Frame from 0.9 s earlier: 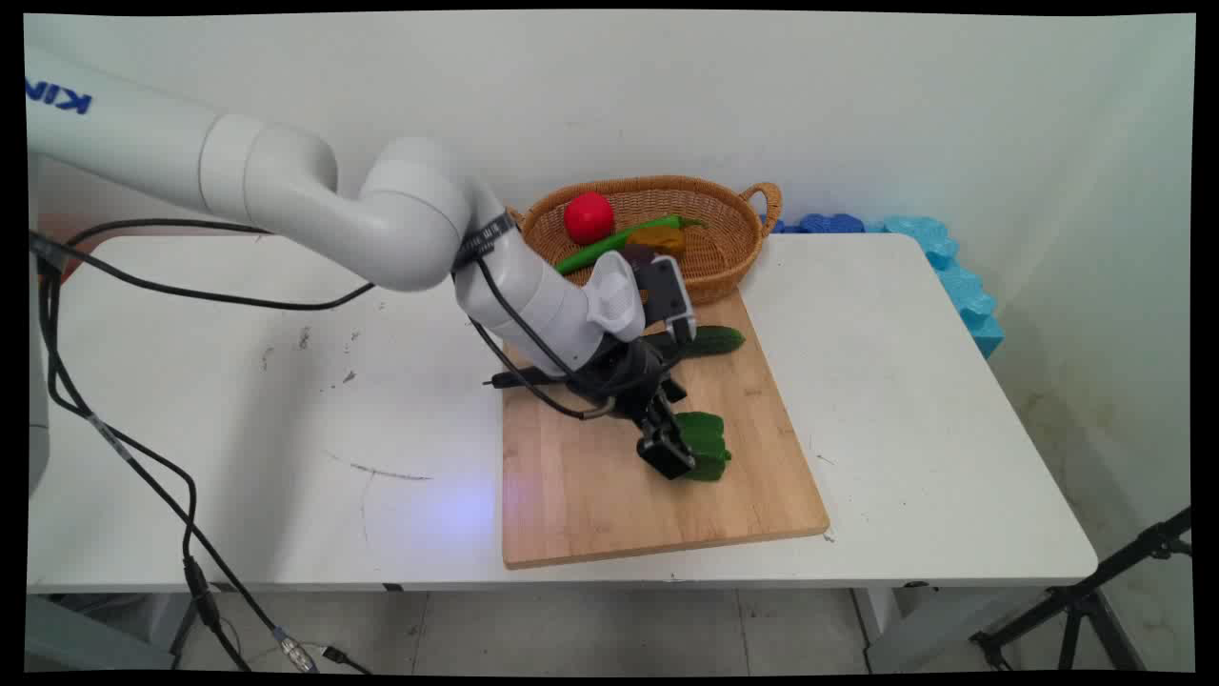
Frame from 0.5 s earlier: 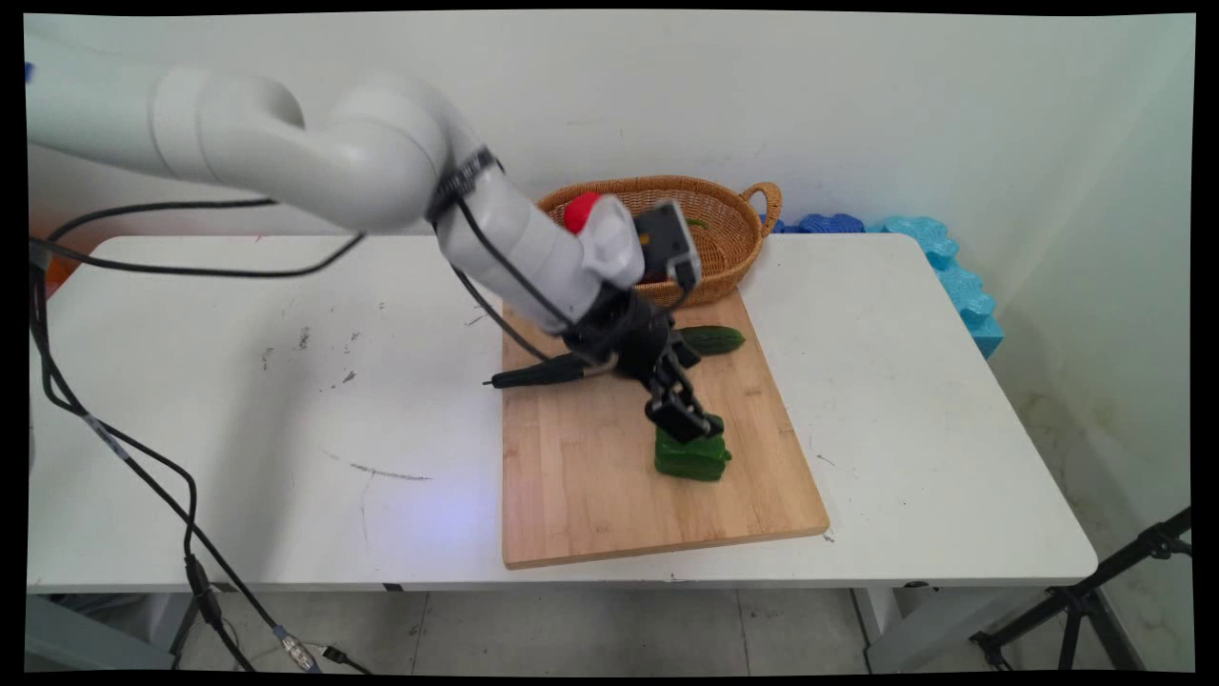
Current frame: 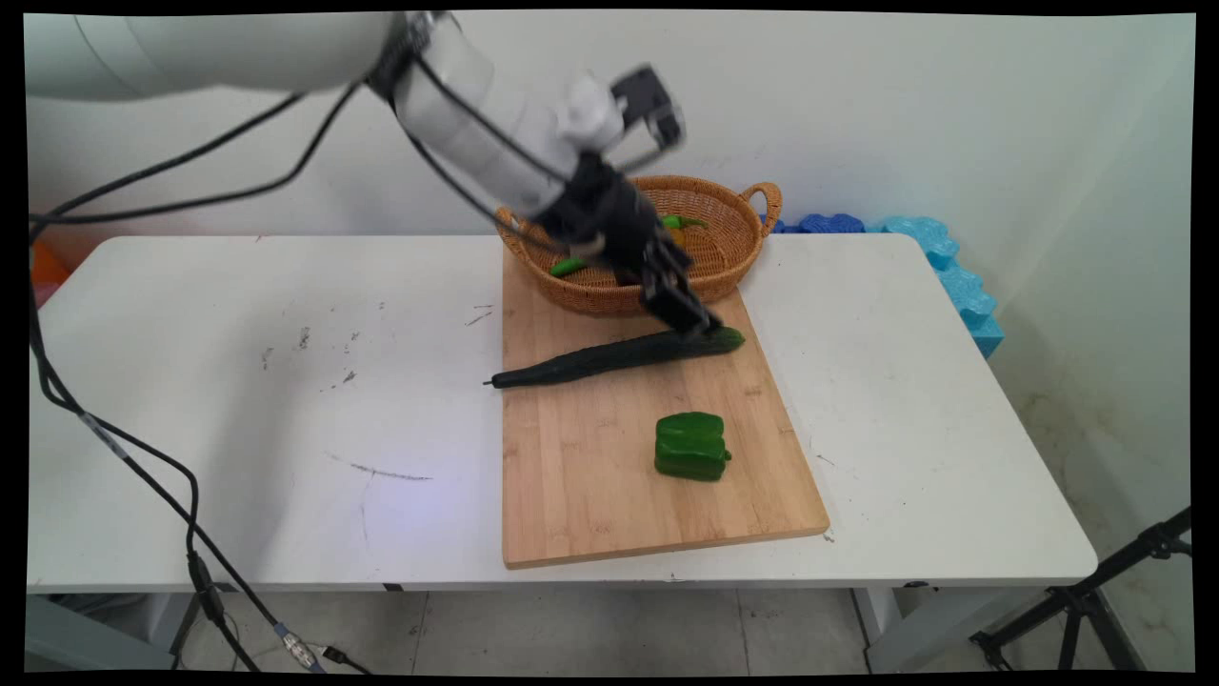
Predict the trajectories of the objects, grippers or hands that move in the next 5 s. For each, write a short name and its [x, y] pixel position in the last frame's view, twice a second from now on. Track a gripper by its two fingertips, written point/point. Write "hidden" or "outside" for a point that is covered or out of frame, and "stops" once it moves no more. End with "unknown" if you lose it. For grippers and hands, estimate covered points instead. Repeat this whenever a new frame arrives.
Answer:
yellow-brown potato: [655, 244] [655, 244] [655, 244] [655, 244] [655, 244] [658, 241] [661, 238] [662, 195] [632, 212] [574, 296] [546, 379]
black robot gripper: [693, 333]/[714, 324] [665, 242]/[677, 231] [653, 217]/[661, 206] [664, 232]/[668, 218] [674, 248]/[667, 229] [679, 248]/[668, 228] [684, 248]/[668, 227] [688, 201]/[675, 181] [653, 222]/[654, 202] [589, 309]/[599, 287] [559, 395]/[569, 370]

